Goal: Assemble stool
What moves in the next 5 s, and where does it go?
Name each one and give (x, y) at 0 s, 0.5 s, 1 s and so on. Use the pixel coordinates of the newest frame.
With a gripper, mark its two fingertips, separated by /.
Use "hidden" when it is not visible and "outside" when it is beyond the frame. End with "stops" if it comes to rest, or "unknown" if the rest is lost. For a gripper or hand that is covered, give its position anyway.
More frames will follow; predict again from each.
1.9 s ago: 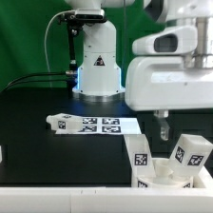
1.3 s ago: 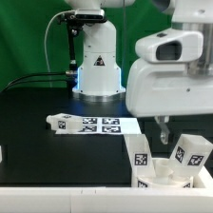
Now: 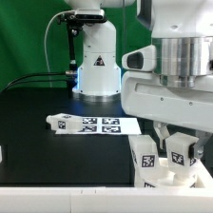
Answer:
white tagged stool leg: (182, 158) (178, 158) (180, 157) (182, 157) (183, 156) (183, 156) (183, 156) (183, 156) (183, 156) (183, 156) (181, 157)
gripper: (171, 151)/(191, 157) (168, 148)/(179, 156) (182, 147)/(181, 155) (187, 148)/(183, 154) (181, 129)/(206, 138) (173, 130)/(211, 134) (163, 131)/(208, 131) (158, 133)/(195, 126) (181, 144)/(197, 134) (179, 152)/(189, 142) (172, 150)/(188, 147)

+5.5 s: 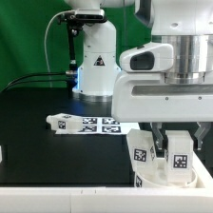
white tagged stool leg: (178, 158) (180, 158) (184, 159) (189, 160) stops
white tagged stool leg: (142, 154) (142, 154) (143, 156) (144, 159) stops
gripper: (167, 149)/(190, 149) (174, 147)/(193, 152) (183, 148)/(192, 154) (192, 148)/(192, 154) (200, 148)/(196, 158) (186, 133)/(208, 143) (178, 137)/outside (173, 141)/outside (188, 151)/outside (180, 164)/(200, 153) (181, 161)/(196, 158)

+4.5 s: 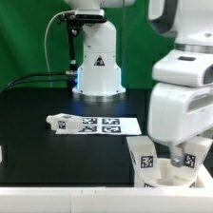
white tagged stool leg: (191, 160) (190, 161) (186, 162) (184, 161) (183, 161) (180, 160) (177, 159) stops
gripper: (180, 164)/(200, 153) (181, 161)/(196, 158) (176, 159)/(198, 162) (174, 158)/(195, 163) (180, 156)/(190, 164) (188, 156)/(185, 164) (184, 146)/(191, 160) (178, 126)/(208, 137) (172, 128)/outside (169, 135)/(208, 133) (174, 143)/(199, 136)

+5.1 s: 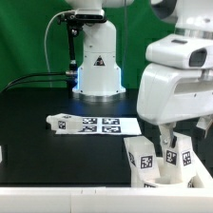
white tagged stool leg: (177, 159) (177, 159) (180, 159) (182, 157) (182, 156) (183, 157) (186, 159) (190, 161) stops
white tagged stool leg: (142, 160) (140, 160) (140, 158) (140, 154) (141, 151) (140, 151) (142, 155) (146, 160) stops
round white stool seat: (162, 178) (161, 178) (160, 178) (164, 176) (165, 174) (165, 174) (164, 175) (165, 179) stops
gripper: (173, 144)/(198, 137) (164, 156)/(192, 150) (168, 153)/(187, 153) (178, 149)/(197, 155) (179, 149)/(194, 157) (188, 150)/(188, 159) (194, 152)/(189, 161) (198, 154)/(194, 163) (190, 135)/(209, 151) (184, 134)/outside (179, 138)/outside

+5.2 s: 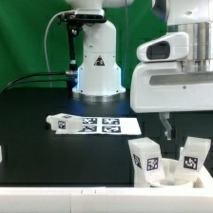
white tagged stool leg: (191, 161) (191, 161) (191, 161) (189, 162) (187, 162) (180, 163) (172, 164) (163, 163) (151, 162) (145, 159) (144, 158)
white tagged stool leg: (147, 161) (147, 161) (147, 161) (145, 158) (144, 152) (144, 148) (147, 146) (154, 146) (163, 147) (170, 150) (171, 150)
round white stool seat: (165, 180) (165, 180) (165, 180) (165, 179) (165, 177) (163, 175) (164, 175) (165, 176) (165, 177) stops
gripper: (177, 139)/outside (180, 140)/(211, 134) (186, 148)/(195, 137) (184, 157)/(188, 145) (180, 152)/(191, 148) (167, 152)/(186, 152) (163, 151)/(185, 153) (155, 148)/(175, 156) (150, 146)/(164, 156) (146, 145)/(149, 153) (149, 142)/(150, 157)

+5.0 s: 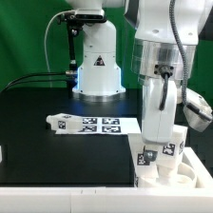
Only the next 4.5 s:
gripper: (149, 142)/(150, 157) (142, 119)/(147, 131) (129, 116)/(137, 127) (104, 104)/(126, 112) (84, 116)/(113, 120) (84, 119)/(118, 120) (84, 119)/(116, 113) (84, 118)/(110, 108) (83, 118)/(104, 106) (72, 118)/(93, 107)

